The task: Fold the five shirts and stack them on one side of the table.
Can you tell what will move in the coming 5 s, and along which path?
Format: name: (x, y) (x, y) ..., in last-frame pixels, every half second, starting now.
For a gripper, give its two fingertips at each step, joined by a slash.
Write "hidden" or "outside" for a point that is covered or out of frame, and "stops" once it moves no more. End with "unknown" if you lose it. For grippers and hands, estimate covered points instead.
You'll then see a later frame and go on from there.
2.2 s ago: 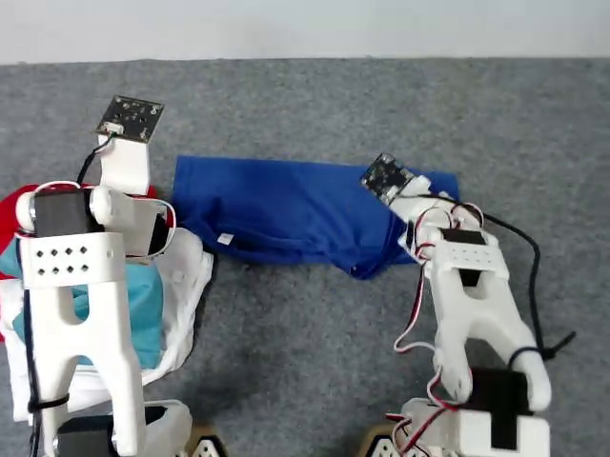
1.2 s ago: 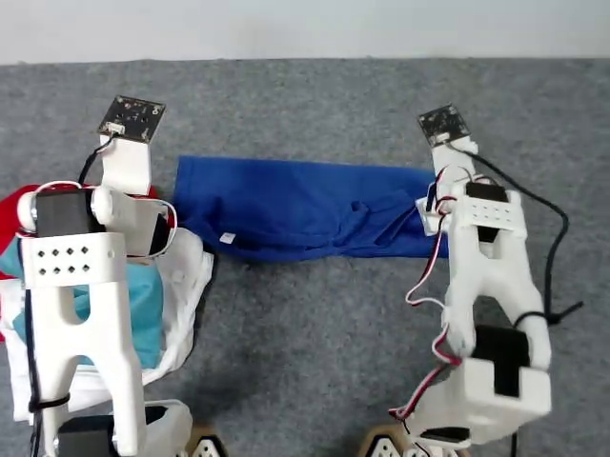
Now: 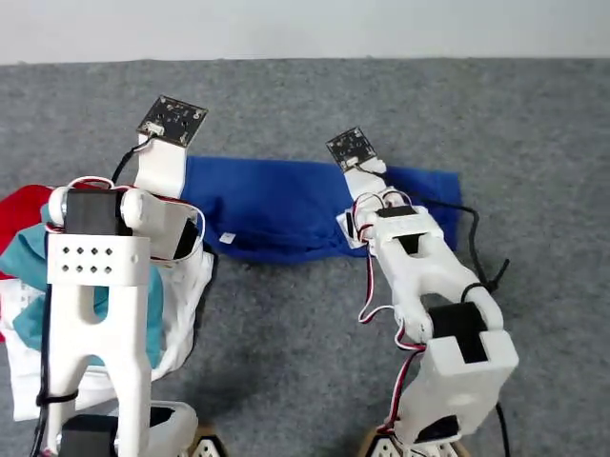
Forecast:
teal shirt: (86, 278) (86, 278) (86, 278) (86, 278) (86, 278) (71, 274) (35, 283) (29, 288) (31, 291) stops
white shirt: (107, 321) (107, 321) (107, 321) (107, 321) (108, 321) (96, 317) (66, 311) (60, 314) (60, 321) (61, 326) (61, 326)
red shirt: (67, 232) (67, 232) (67, 232) (67, 232) (67, 232) (71, 228) (56, 219) stops
left gripper: (167, 247)/(175, 249) (167, 247)/(175, 249) (172, 261)/(181, 264) (166, 285)/(174, 288) (160, 296)/(168, 299) (124, 286)/(132, 288) (52, 274)/(60, 272) (83, 254)/(93, 253) (141, 231)/(155, 232) (175, 210)/(193, 211) (167, 225)/(180, 225)
right gripper: (373, 239)/(365, 242) (376, 227)/(368, 230) (355, 244)/(347, 248) (353, 222)/(345, 226) (409, 231)/(401, 234) (445, 256)/(437, 259) (451, 263)/(443, 266) stops

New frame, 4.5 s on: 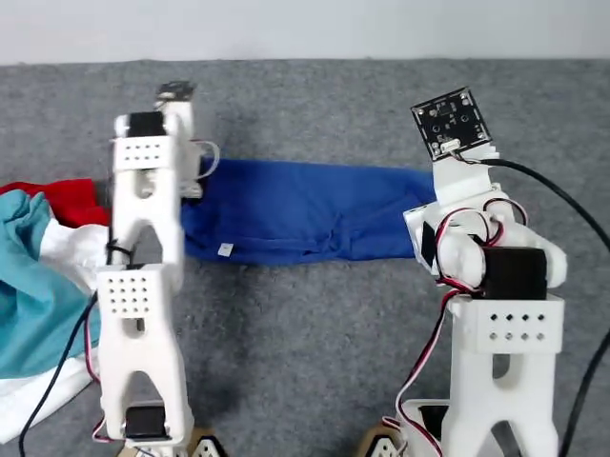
blue shirt: (314, 211) (312, 212) (311, 213) (311, 213) (311, 213) (311, 213) (311, 213) (296, 214) (263, 216) (275, 213) (306, 206)
left gripper: (175, 210)/(193, 211) (167, 225)/(180, 225) (158, 232)/(168, 232) (150, 215)/(166, 214) (161, 222)/(189, 218) (170, 226)/(205, 221) (183, 225)/(207, 222) (177, 224)/(185, 223) (135, 223)/(144, 221) (200, 205)/(209, 205) (291, 189)/(299, 191)
right gripper: (447, 266)/(439, 268) (451, 264)/(444, 267) (455, 264)/(447, 267) (455, 270)/(448, 273) (454, 270)/(446, 273) (453, 271)/(445, 274) (456, 272)/(449, 275) (460, 272)/(453, 274) (460, 272)/(453, 274) (470, 273)/(462, 275) (511, 283)/(503, 283)

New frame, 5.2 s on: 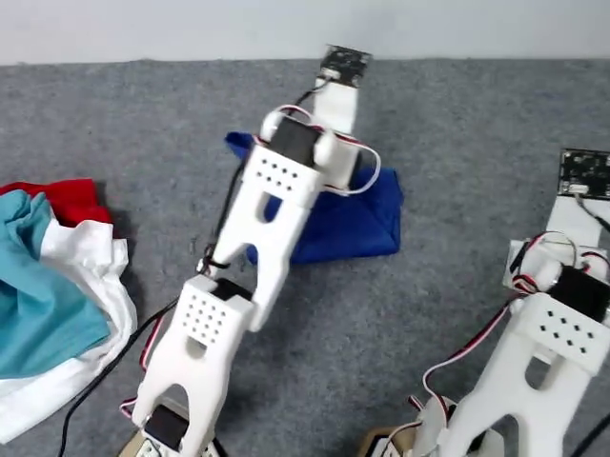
blue shirt: (320, 203) (328, 205) (336, 208) (342, 203) (352, 204) (356, 208) (356, 208) (356, 208) (357, 208) (359, 208) (360, 211)
left gripper: (322, 185)/(330, 188) (350, 206)/(358, 209) (375, 230)/(383, 234) (378, 203)/(386, 207) (376, 196)/(396, 205) (347, 201)/(375, 211) (295, 189)/(325, 195) (280, 187)/(311, 193) (274, 188)/(306, 193) stops
right gripper: (534, 289)/(526, 288) (532, 291)/(525, 291) (532, 292)/(524, 291) (532, 292)/(524, 291) (521, 291)/(513, 291) (489, 278)/(481, 279) (448, 257)/(440, 259) (421, 240)/(414, 242) (402, 225)/(394, 228) (428, 241)/(420, 244) (428, 264)/(420, 266)

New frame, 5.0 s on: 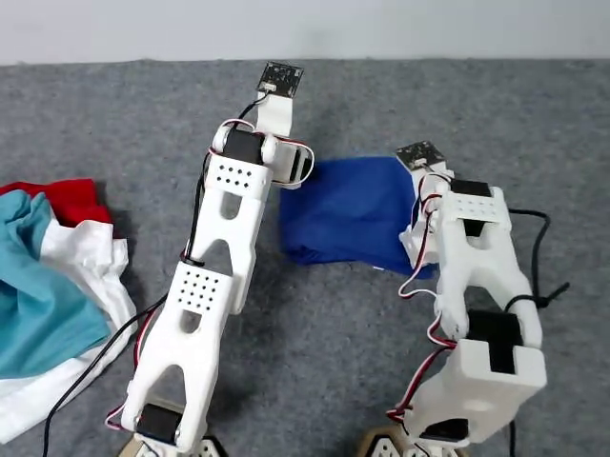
blue shirt: (360, 211) (363, 211) (359, 211) (355, 215) (349, 214) (344, 212) (349, 202) (441, 201) (428, 198) (379, 198) (333, 193)
left gripper: (274, 188)/(306, 193) (274, 185)/(305, 190) (262, 154)/(301, 157) (269, 213)/(305, 219) (267, 221)/(299, 228) (262, 216)/(291, 224) (263, 166)/(291, 171) (263, 153)/(291, 158) (263, 153)/(291, 158) (234, 149)/(262, 153) (178, 147)/(206, 147)
right gripper: (428, 264)/(420, 266) (456, 254)/(448, 256) (458, 264)/(451, 265) (426, 234)/(418, 235) (411, 228)/(403, 229) (400, 227)/(393, 228) (420, 211)/(412, 212) (525, 230)/(518, 227) (494, 216)/(486, 213) (382, 193)/(375, 195) (276, 196)/(268, 201)

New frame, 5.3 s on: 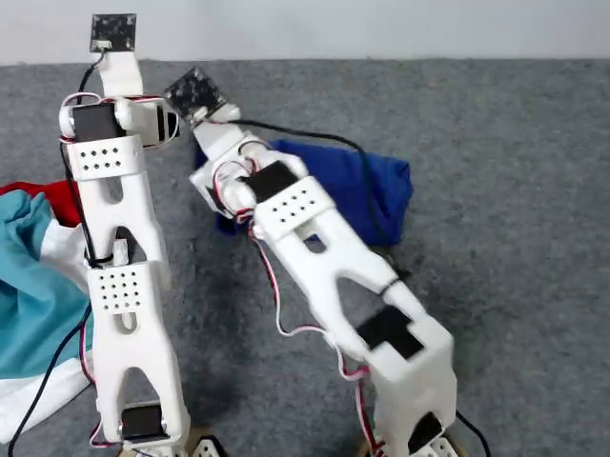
blue shirt: (310, 190) (286, 194) (288, 194) (290, 193) (292, 193) (295, 192) (320, 199) (369, 212) (398, 224) (403, 226) (403, 227)
left gripper: (143, 149)/(172, 146) (142, 149)/(171, 146) (163, 187)/(194, 189) (185, 225)/(217, 232) (193, 241)/(226, 249) (193, 241)/(226, 249) (193, 241)/(226, 249) (193, 241)/(226, 249) (193, 241)/(226, 249) (197, 234)/(229, 243) (234, 231)/(282, 232)
right gripper: (237, 201)/(231, 207) (240, 187)/(216, 202) (303, 209)/(281, 222) (366, 232)/(347, 242) (392, 235)/(377, 241) (396, 232)/(386, 236) (441, 241)/(433, 243) (501, 264)/(494, 264) (533, 286)/(527, 284) (544, 296)/(534, 292) (554, 293)/(541, 287)

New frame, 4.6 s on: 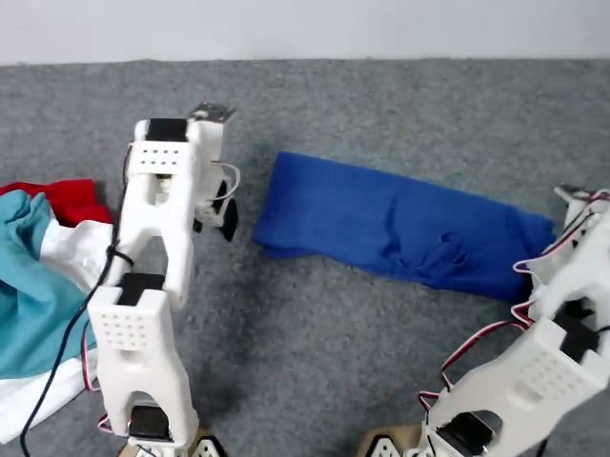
blue shirt: (403, 227) (403, 227) (406, 229) (408, 231) (398, 232) (341, 224) (321, 219) (318, 220) (315, 221) (316, 221) (330, 222)
left gripper: (197, 232)/(230, 241) (243, 230)/(295, 229) (257, 234)/(294, 234) (272, 238)/(293, 239) (272, 239)/(280, 240) (216, 227)/(225, 226) (178, 193)/(211, 188) (171, 213)/(211, 207) (160, 226)/(201, 216) (178, 229)/(201, 223) (213, 216)/(222, 215)
right gripper: (545, 297)/(535, 293) (557, 292)/(542, 286) (557, 292)/(542, 285) (557, 292)/(541, 285) (557, 292)/(540, 285) (557, 292)/(540, 285) (553, 297)/(535, 289) (547, 308)/(527, 300) (545, 312)/(523, 305) stops

